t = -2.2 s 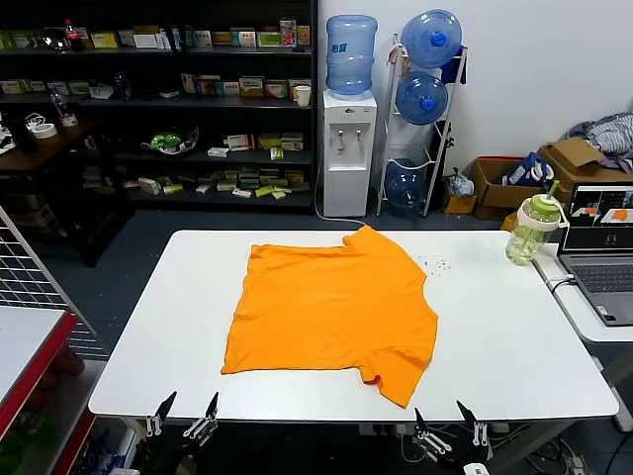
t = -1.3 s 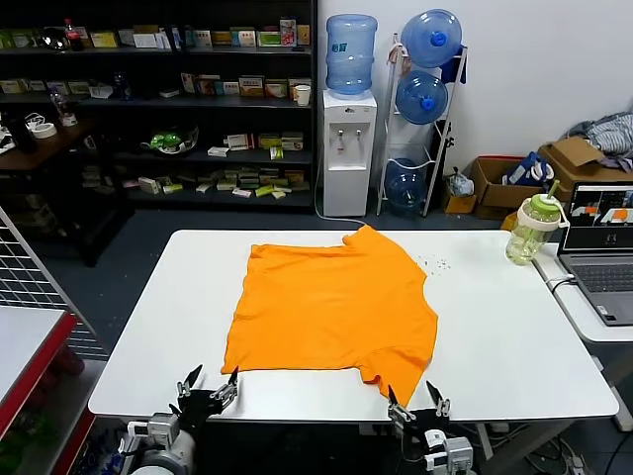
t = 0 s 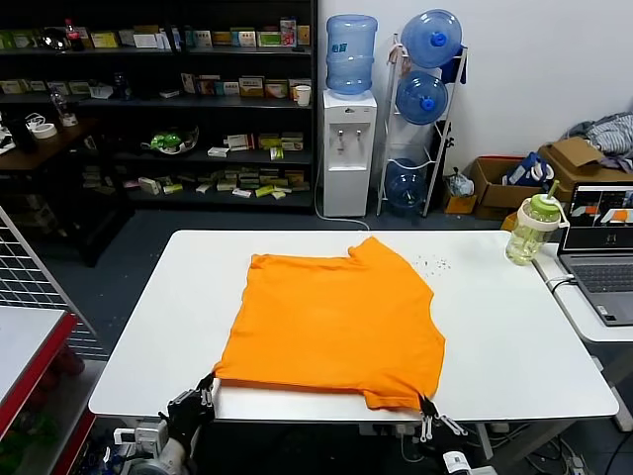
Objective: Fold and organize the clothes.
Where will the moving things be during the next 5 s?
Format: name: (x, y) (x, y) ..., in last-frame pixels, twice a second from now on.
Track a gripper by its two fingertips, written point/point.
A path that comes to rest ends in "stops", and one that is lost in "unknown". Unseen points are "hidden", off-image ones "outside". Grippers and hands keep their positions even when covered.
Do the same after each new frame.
orange T-shirt: (336, 325) (336, 320) (336, 315) (336, 310) (336, 310) (336, 310) (336, 310) (336, 310) (340, 342) (342, 347) (342, 347)
robot's left gripper: (211, 370)/(213, 371) (215, 365)/(218, 365) (227, 326)/(229, 326) (215, 318)/(231, 319) (211, 340)/(246, 341) (212, 344)/(241, 344) (228, 346)/(236, 346) (224, 342)/(226, 342) (218, 380)/(221, 380) (205, 367)/(228, 369) (212, 298)/(245, 297)
robot's right gripper: (423, 394)/(420, 395) (433, 381)/(429, 381) (419, 321)/(416, 321) (430, 308)/(406, 310) (455, 339)/(419, 342) (449, 351)/(425, 351) (442, 354)/(439, 354) (449, 351)/(446, 351) (459, 386)/(455, 386) (473, 369)/(447, 371) (447, 290)/(414, 290)

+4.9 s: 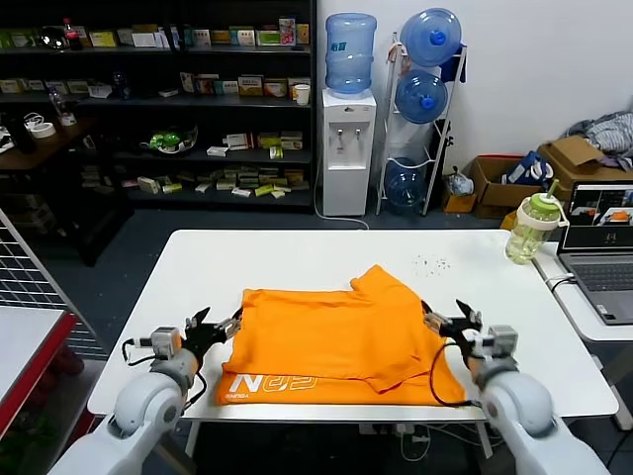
orange T-shirt: (342, 347) (342, 347) (342, 347) (341, 348) (340, 350) (340, 353) (340, 356) (342, 365) stops
robot's left gripper: (208, 309)/(242, 310) (219, 287)/(250, 286) (227, 288)/(257, 288) (235, 292)/(255, 292) (246, 291)/(249, 291) (241, 285)/(243, 285) (243, 312)/(246, 313) (237, 340)/(246, 341) (220, 351)/(250, 354) (222, 363)/(248, 365) (235, 360)/(240, 361)
robot's right gripper: (460, 306)/(424, 306) (421, 277)/(391, 276) (407, 275)/(381, 275) (393, 280)/(383, 280) (389, 276)/(387, 276) (404, 276)/(402, 276) (426, 306)/(423, 306) (438, 335)/(429, 336) (459, 347)/(427, 349) (464, 351)/(426, 353) (465, 351)/(427, 353)

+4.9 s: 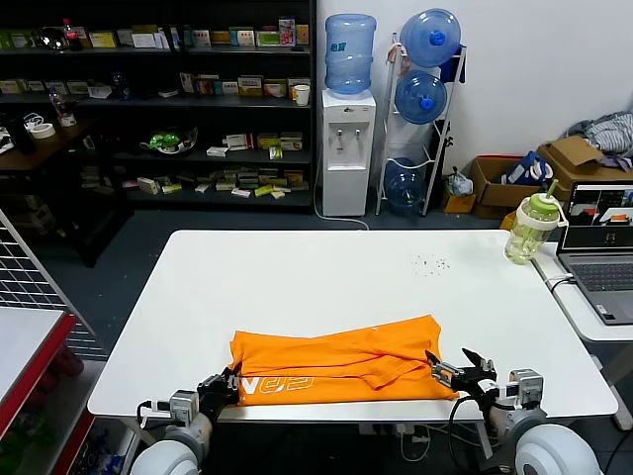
orange T-shirt: (342, 365) (302, 364) (220, 361) (204, 358) (218, 359) (233, 359) stops
robot's left gripper: (234, 362)/(242, 362) (205, 353)/(208, 353) (108, 330)/(111, 331) (124, 326)/(127, 327) (214, 332)/(217, 332) (247, 336)/(254, 336) (254, 340)/(283, 339) (192, 333)/(226, 335) (163, 342)/(194, 344) (168, 349)/(191, 351) (182, 351)/(188, 352)
robot's right gripper: (464, 352)/(427, 353) (460, 349)/(423, 350) (447, 347)/(411, 348) (447, 352)/(411, 353) (450, 362)/(414, 361) (450, 364)/(414, 363) (449, 364)/(413, 363) (453, 363)/(416, 362) (455, 363)/(418, 363) stops

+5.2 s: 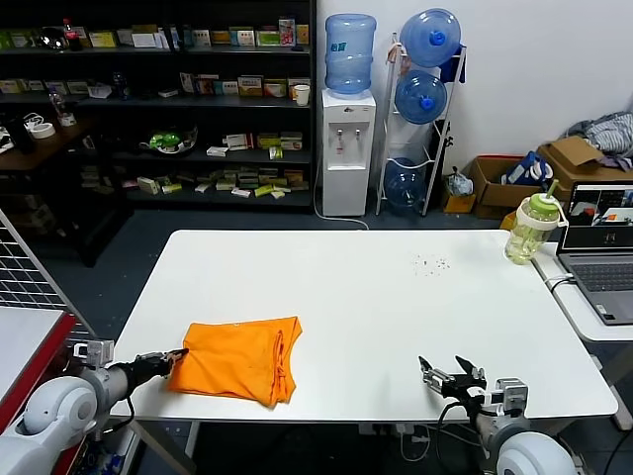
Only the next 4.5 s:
orange T-shirt: (236, 360) (236, 355) (207, 347) (177, 339) (195, 332) (284, 327) (332, 332) (344, 335) stops
robot's left gripper: (186, 349)/(188, 349) (191, 332)/(193, 332) (141, 307)/(143, 308) (96, 291)/(98, 292) (203, 315)/(205, 315) (325, 305)/(326, 305) (377, 307)/(379, 306) (372, 291)/(387, 290) (242, 289)/(274, 288) (193, 313)/(231, 318)
robot's right gripper: (458, 359)/(421, 359) (458, 355)/(421, 355) (452, 342)/(416, 343) (451, 341)/(415, 342) (467, 355)/(428, 354) (479, 370)/(440, 367) (489, 371)/(448, 367) (491, 342)/(452, 343) (508, 327)/(467, 332) (530, 333)/(484, 337)

